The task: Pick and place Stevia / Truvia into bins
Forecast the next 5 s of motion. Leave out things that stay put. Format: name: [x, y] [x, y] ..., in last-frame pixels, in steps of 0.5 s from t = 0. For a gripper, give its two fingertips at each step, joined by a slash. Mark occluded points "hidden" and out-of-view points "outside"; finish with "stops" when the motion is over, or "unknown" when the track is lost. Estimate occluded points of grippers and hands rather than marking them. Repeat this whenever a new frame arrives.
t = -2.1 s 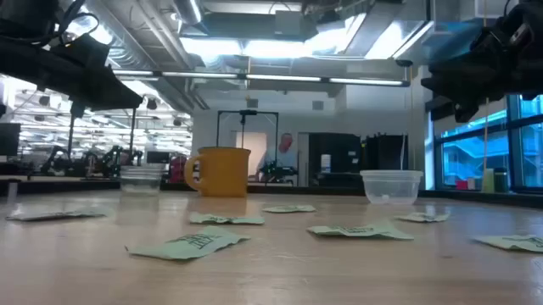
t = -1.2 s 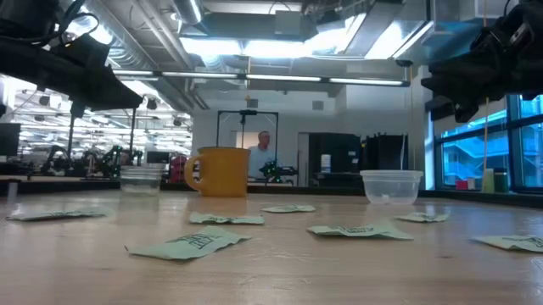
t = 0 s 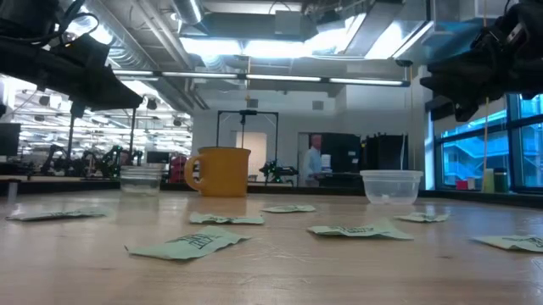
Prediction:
green sweetener packet: [422, 218] [422, 218] [422, 218] [422, 218] [422, 218] [422, 218] [422, 218] [422, 218] [422, 218] [408, 184] [392, 143]
robot's right gripper: [427, 68]/[421, 81] [426, 62]/[420, 68] [421, 51]/[417, 57] [415, 72]/[405, 73] [456, 152]/[433, 148] [455, 210]/[430, 203] [458, 222]/[433, 214] [458, 224]/[434, 217] [452, 223]/[447, 221] [439, 211]/[439, 211] [402, 107]/[402, 107]

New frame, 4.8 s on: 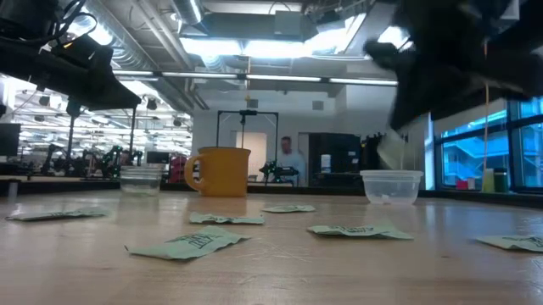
green sweetener packet: [393, 151] [391, 131] [388, 144] [387, 163] [388, 175] [389, 185] [391, 195] stops
robot's left gripper: [137, 105]/[140, 102] [137, 105]/[140, 101] [137, 105]/[140, 102] [136, 106]/[140, 103] [137, 106]/[140, 103] [136, 106]/[140, 103] [136, 106]/[140, 103] [136, 106]/[140, 102] [155, 63]/[154, 56] [164, 94]/[164, 89] [164, 96]/[164, 92]
robot's right gripper: [391, 126]/[391, 126] [403, 120]/[403, 120] [398, 135]/[398, 135] [397, 154]/[397, 154] [397, 166]/[397, 165] [397, 166]/[397, 165] [398, 167]/[397, 164] [394, 100]/[387, 103] [495, 27]/[472, 38] outside outside

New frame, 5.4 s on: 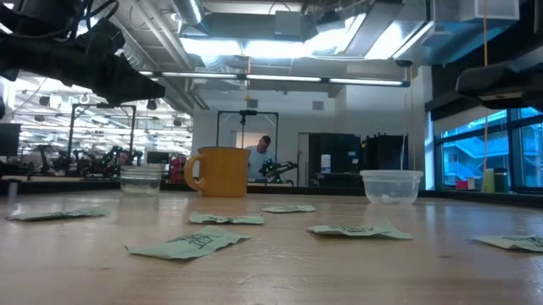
green sweetener packet: [517, 243] [517, 243] [518, 243] [522, 243] [538, 244] [529, 242] [520, 241] [513, 240] stops
robot's right gripper: outside outside outside outside outside outside outside [443, 82]/[441, 82] outside/[515, 85] outside outside

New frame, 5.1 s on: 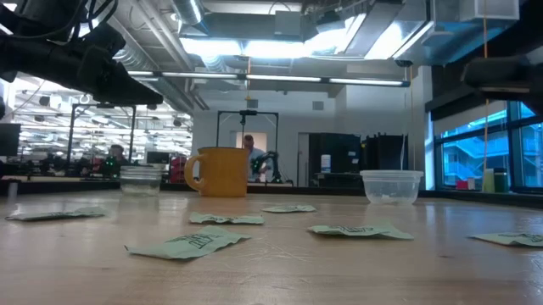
green sweetener packet: [513, 240] [513, 240] [514, 240] [515, 240] [516, 240] [479, 228] [433, 213] [396, 201] stops
robot's right gripper: outside outside outside/[541, 231] outside/[530, 227] outside outside [484, 100]/[484, 100] [400, 81]/[400, 81] [400, 99]/[400, 99] [375, 111]/[375, 111] [384, 166]/[384, 166]

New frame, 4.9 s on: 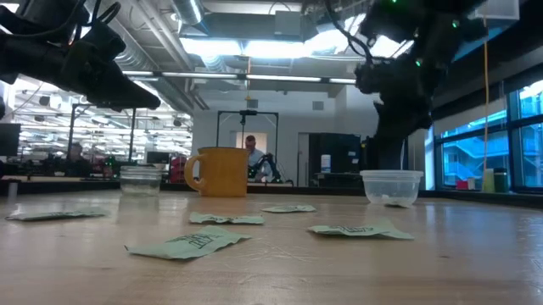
green sweetener packet: [396, 205] [396, 205] [385, 206] [364, 208] [358, 209] [358, 209] [358, 209] [358, 209] [358, 209] [361, 209] [366, 209]
robot's left gripper: [160, 104]/[158, 101] [160, 102]/[157, 100] [166, 83]/[162, 80] [199, 83]/[195, 79] [268, 90]/[266, 87] [321, 112]/[321, 108] [343, 113]/[344, 108] [355, 170]/[357, 170] [346, 185]/[347, 185] [351, 196]/[352, 196] [353, 225]/[353, 225]
robot's right gripper: [375, 157]/[375, 157] [395, 189]/[395, 189] [377, 210]/[377, 210] [357, 209]/[357, 209] [343, 180]/[343, 180] [383, 173]/[383, 173] [417, 150]/[417, 150] [411, 148]/[411, 148] [404, 143]/[403, 143] [398, 144]/[397, 144] [405, 153]/[401, 151]

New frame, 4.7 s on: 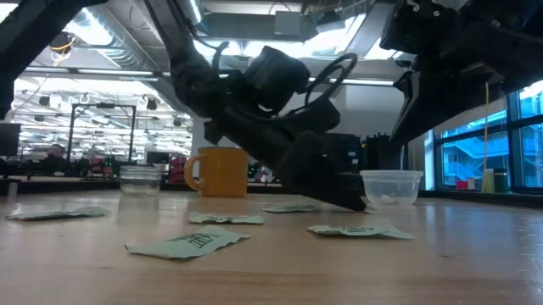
green sweetener packet: [363, 209] [367, 209] [368, 209] [371, 211] [374, 212] [380, 211] [385, 211] [387, 209] [376, 184] [362, 136] [390, 132]
robot's left gripper: [363, 208]/[363, 208] [353, 226]/[353, 226] [353, 227]/[353, 227] [354, 228]/[354, 228] [356, 229]/[356, 229] [368, 225]/[368, 225] [372, 224]/[372, 224] [372, 224]/[372, 224] [357, 163]/[358, 164] [315, 61]/[316, 52] [295, 84]/[295, 76]
robot's right gripper: [394, 145]/[393, 145] [414, 161]/[411, 160] [396, 162]/[405, 167] [376, 179]/[387, 189] [391, 201]/[403, 211] [390, 200]/[402, 211] [390, 199]/[401, 209] [392, 201]/[396, 205] [387, 189]/[387, 189] [372, 115]/[372, 115] [396, 129]/[396, 129]

